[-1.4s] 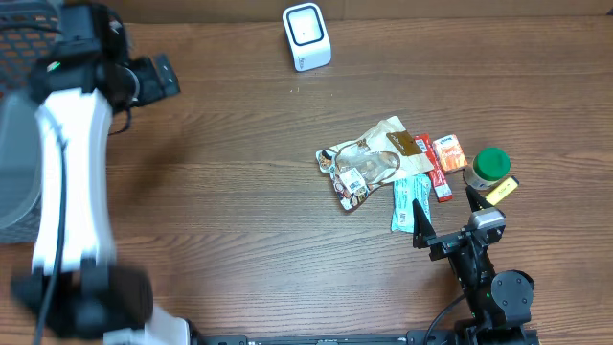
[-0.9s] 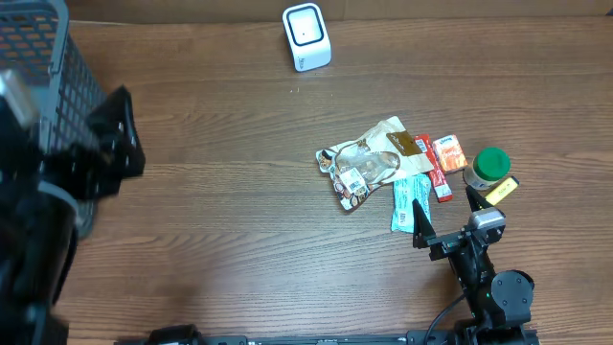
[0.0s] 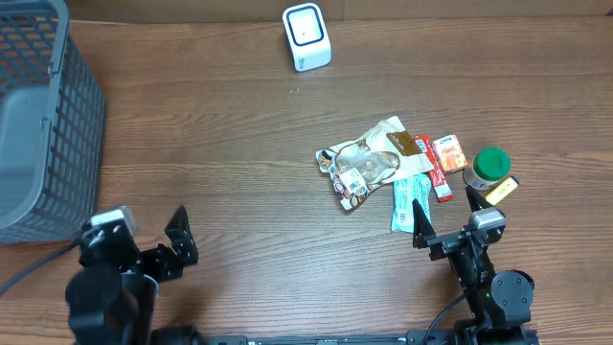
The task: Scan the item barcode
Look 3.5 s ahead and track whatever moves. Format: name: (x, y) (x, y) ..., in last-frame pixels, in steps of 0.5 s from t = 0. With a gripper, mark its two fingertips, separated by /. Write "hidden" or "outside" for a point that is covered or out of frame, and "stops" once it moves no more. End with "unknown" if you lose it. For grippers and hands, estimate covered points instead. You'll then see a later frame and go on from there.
robot's left gripper: (122, 220)/(177, 205) (114, 189)/(176, 191) (152, 195)/(200, 192) (157, 203)/(208, 201) stops

